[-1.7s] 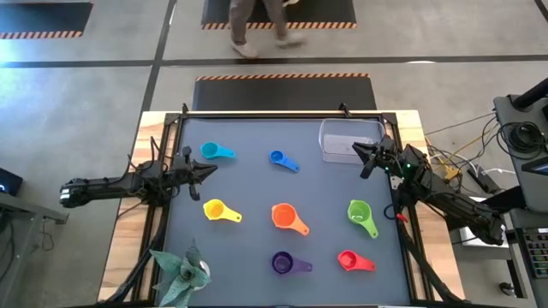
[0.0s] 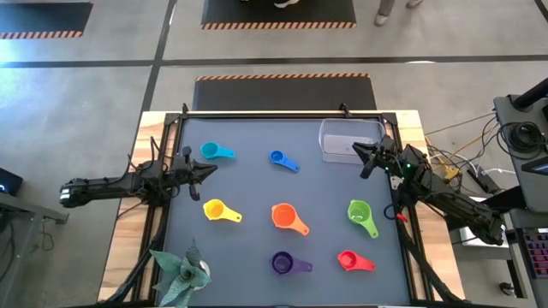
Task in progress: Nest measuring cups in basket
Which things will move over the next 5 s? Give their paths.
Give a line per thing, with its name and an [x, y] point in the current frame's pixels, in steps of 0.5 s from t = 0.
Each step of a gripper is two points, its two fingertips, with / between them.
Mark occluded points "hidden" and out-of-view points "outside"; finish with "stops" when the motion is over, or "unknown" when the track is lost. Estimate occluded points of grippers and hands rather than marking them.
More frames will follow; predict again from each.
robot's right gripper: [351, 148]/[353, 146] [351, 148]/[353, 146] [351, 148]/[353, 146] [351, 148]/[353, 146] [351, 148]/[353, 146] [355, 139]/[355, 138] [370, 119]/[371, 118] [356, 99]/[357, 97] [351, 113]/[352, 111] [349, 149]/[349, 147] [345, 183]/[346, 182]

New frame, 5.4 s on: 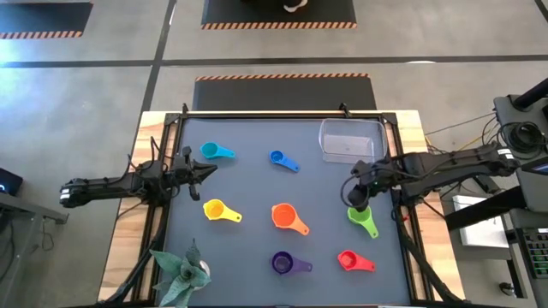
green measuring cup: [362, 216] [362, 216] [362, 216] [358, 216] [341, 210] [318, 208] [302, 215] [292, 215] [289, 217] [286, 218] [285, 219]
robot's right gripper: [349, 196]/[350, 195] [353, 200]/[357, 197] [357, 204]/[363, 199] [360, 204]/[365, 201] [353, 199]/[353, 199] [320, 193]/[320, 193] [301, 199]/[301, 199] [293, 201]/[293, 201] [291, 201]/[291, 198] stops

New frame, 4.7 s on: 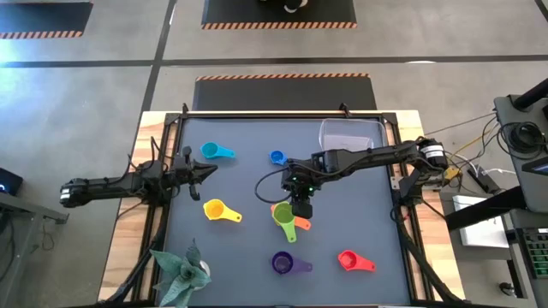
robot's left gripper: [217, 167]/[217, 167] [217, 167]/[217, 167] [217, 167]/[217, 167] [195, 162]/[195, 162] [209, 162]/[209, 162] [251, 178]/[251, 178] [267, 189]/[267, 189] [281, 218]/[281, 218] [281, 233]/[281, 233] [271, 232]/[271, 232] [273, 228]/[273, 228]
robot's right gripper: [291, 203]/[291, 196] [289, 204]/[290, 198] [299, 196]/[299, 190] [306, 191]/[307, 185] [305, 189]/[306, 184] [310, 191]/[311, 186] [318, 194]/[319, 188] [325, 196]/[326, 191] [319, 198]/[320, 193] [314, 187]/[316, 183] [314, 188]/[316, 184]

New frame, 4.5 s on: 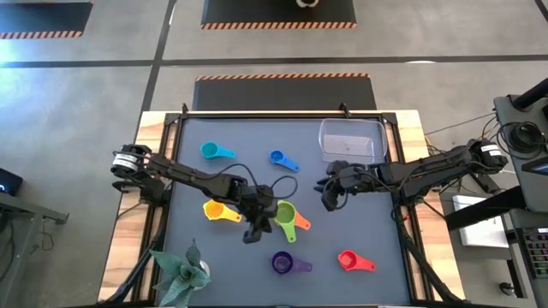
robot's left gripper: [271, 232]/[271, 232] [273, 228]/[273, 228] [285, 233]/[285, 233] [283, 234]/[283, 234] [283, 232]/[283, 232] [288, 226]/[288, 226] [288, 225]/[288, 225] [283, 226]/[283, 226] [284, 226]/[284, 226] [288, 221]/[288, 221] [276, 216]/[276, 216]
robot's right gripper: [314, 187]/[316, 183] [314, 188]/[316, 184] [313, 193]/[315, 189] [308, 209]/[309, 204] [302, 209]/[303, 204] [301, 211]/[302, 206] [298, 211]/[299, 207] [298, 212]/[299, 207] [298, 212]/[299, 207] [298, 212]/[299, 207] [302, 207]/[303, 202]

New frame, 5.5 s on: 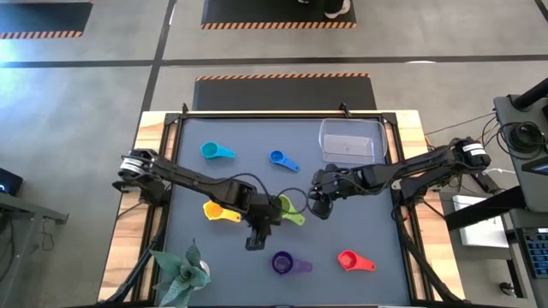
purple measuring cup: [290, 264] [290, 264] [290, 264] [290, 264] [289, 264] [284, 264] [280, 251] [285, 217] [283, 206] stops
robot's left gripper: [270, 235]/[270, 235] [269, 248]/[269, 248] [273, 247]/[273, 247] [278, 247]/[278, 252] [278, 245]/[278, 259] [277, 250]/[277, 254] [276, 234]/[276, 234] [279, 202]/[279, 202] [276, 192]/[276, 192] [276, 191]/[277, 194] [266, 189]/[268, 196]

